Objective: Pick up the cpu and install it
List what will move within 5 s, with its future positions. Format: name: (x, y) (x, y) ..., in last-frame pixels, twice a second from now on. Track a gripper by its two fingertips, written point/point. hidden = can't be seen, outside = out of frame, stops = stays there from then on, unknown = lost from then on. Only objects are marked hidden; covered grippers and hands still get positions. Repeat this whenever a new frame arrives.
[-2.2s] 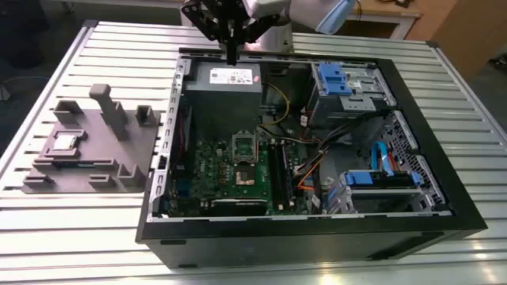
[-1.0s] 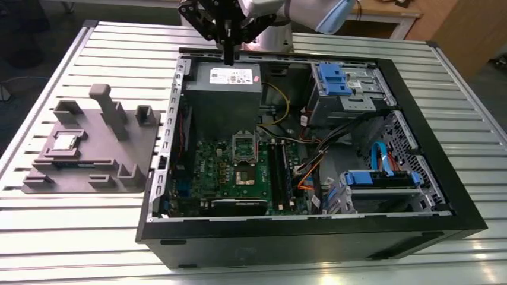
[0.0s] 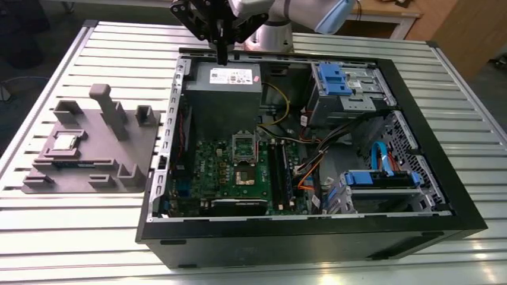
gripper: (224, 63)/(224, 63) (220, 63)/(219, 63) (217, 63)/(217, 63) (215, 64)/(215, 64) (213, 64)/(213, 64) (211, 64)/(211, 64) (209, 64)/(209, 64) (207, 64)/(207, 64) (206, 64)/(206, 64) stops

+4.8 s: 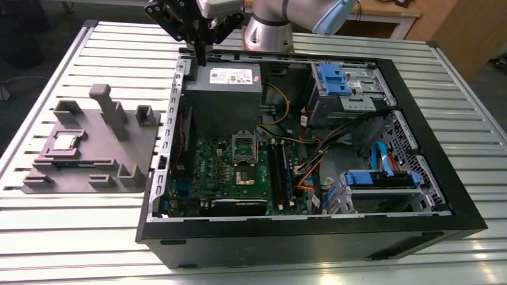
gripper: (203, 64)/(203, 64) (202, 65)/(202, 65) (201, 65)/(200, 65) (199, 65)/(199, 65) (198, 65)/(197, 65) (196, 65)/(196, 65) (195, 65)/(194, 65) (193, 66)/(193, 65) (192, 66)/(192, 66) stops

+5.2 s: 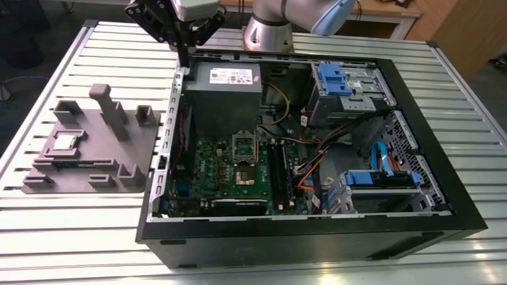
gripper: (188, 66)/(187, 66) (186, 66)/(186, 66) (184, 66)/(184, 66) (182, 67)/(182, 67) (180, 67)/(180, 67) (178, 67)/(178, 67) (177, 67)/(177, 67) (175, 67)/(175, 67) (173, 67)/(173, 67) stops

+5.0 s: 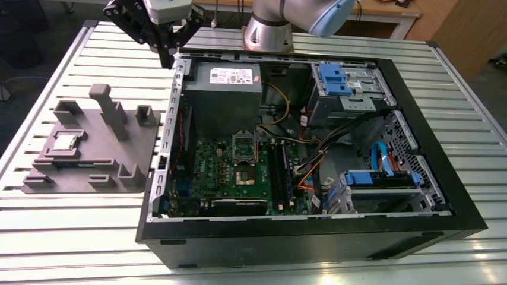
gripper: (170, 68)/(170, 68) (168, 68)/(168, 68) (166, 68)/(166, 68) (165, 68)/(165, 68) (163, 68)/(163, 68) (161, 69)/(160, 69) (158, 69)/(158, 69) (154, 69)/(154, 69) (150, 69)/(150, 69) stops

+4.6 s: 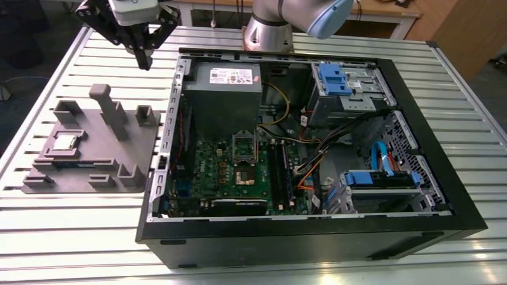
gripper: (148, 69)/(148, 69) (147, 69)/(147, 69) (147, 70)/(146, 70) (146, 70)/(146, 70) (145, 71)/(145, 71) (144, 71)/(143, 71) (142, 72)/(142, 72) (141, 72)/(141, 72) (139, 73)/(139, 73) stops

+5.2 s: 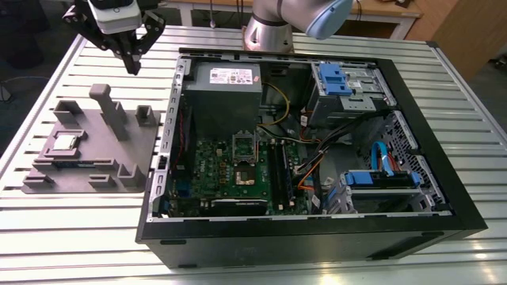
gripper: (136, 74)/(136, 74) (134, 75)/(134, 75) (132, 75)/(132, 75) (130, 76)/(130, 76) (128, 76)/(128, 76) (127, 77)/(126, 77) (125, 77)/(125, 77) (123, 78)/(123, 78) (121, 78)/(121, 78) stops

